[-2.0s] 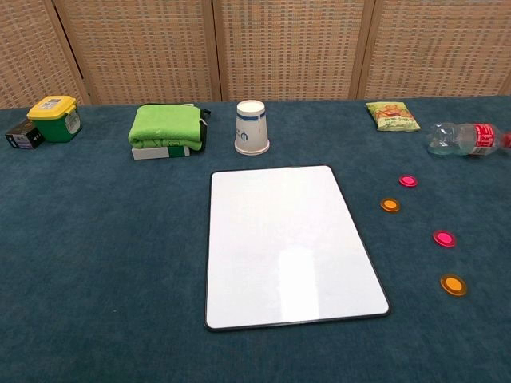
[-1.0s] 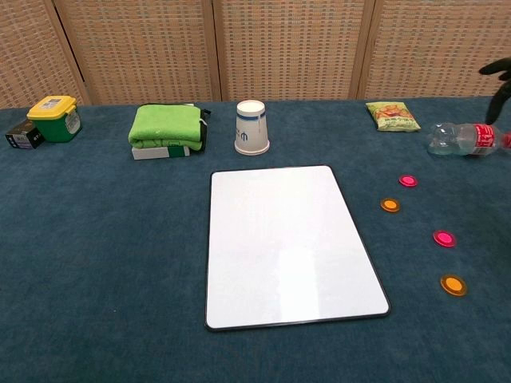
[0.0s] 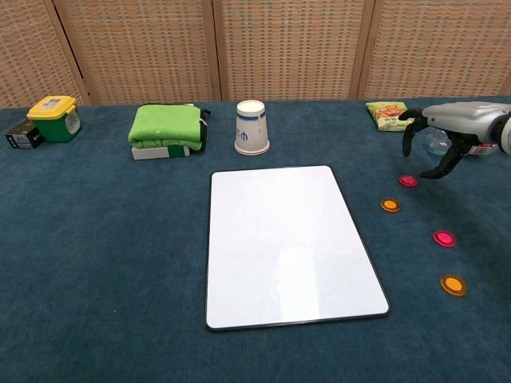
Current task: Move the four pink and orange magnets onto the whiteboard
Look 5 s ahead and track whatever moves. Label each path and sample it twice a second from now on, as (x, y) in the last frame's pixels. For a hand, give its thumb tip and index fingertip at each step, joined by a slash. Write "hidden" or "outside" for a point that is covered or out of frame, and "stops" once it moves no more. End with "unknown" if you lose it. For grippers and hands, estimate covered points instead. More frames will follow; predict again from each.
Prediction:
pink round magnet: (408, 181) (408, 181) (408, 181) (408, 177) (390, 168) (339, 162) (300, 178) (285, 207) stops
silver and black robot hand: (422, 176)/(406, 155) (414, 182)/(400, 162) (409, 187)/(399, 170) (408, 185)/(401, 170) (390, 177)/(383, 161) (339, 171)/(332, 155) (304, 183)/(289, 152) (298, 202)/(263, 134) (398, 189)/(382, 160) (410, 207)/(397, 184) (399, 210)/(388, 190)

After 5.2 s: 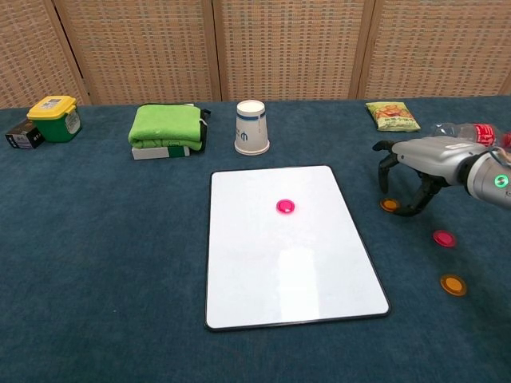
orange round magnet: (390, 205) (390, 205) (388, 204) (375, 200) (328, 190) (321, 200) stops
silver and black robot hand: (394, 211)/(384, 192) (391, 213)/(382, 194) (388, 212)/(381, 195) (375, 208)/(369, 193) (328, 199)/(321, 182) (324, 205)/(313, 182) (366, 206)/(348, 178) (443, 233)/(426, 209) (450, 246)/(435, 223) (448, 250)/(435, 228) (445, 249)/(434, 229)

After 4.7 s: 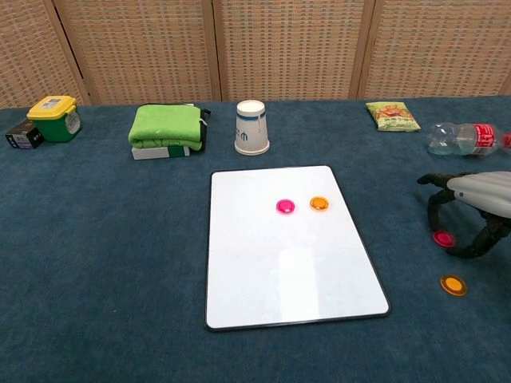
pink round magnet: (444, 239) (440, 237) (361, 200) (300, 210) (291, 220) stops
silver and black robot hand: (448, 251)/(436, 230) (443, 249)/(433, 228) (362, 211)/(354, 192) (302, 222)/(294, 203) (295, 230)/(284, 206) (298, 224)/(281, 194) (422, 212)/(398, 180) (472, 282)/(447, 251) (467, 294)/(442, 263) (461, 298)/(438, 268) (463, 301)/(448, 276)

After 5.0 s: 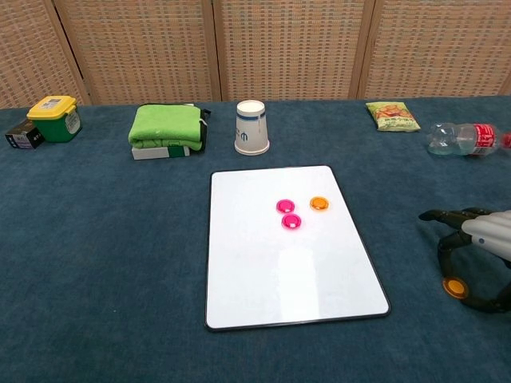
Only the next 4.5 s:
orange round magnet: (455, 287) (427, 256) (380, 219) (321, 215) (316, 215) (321, 215) (324, 215) stops
silver and black robot hand: (463, 301)/(448, 276) (434, 269)/(421, 246) (386, 229)/(376, 209) (325, 226)/(319, 207) (320, 226)/(315, 207) (324, 225)/(320, 207) (328, 226)/(322, 208) (329, 224)/(320, 208) (343, 207)/(330, 184) (405, 156)/(377, 109)

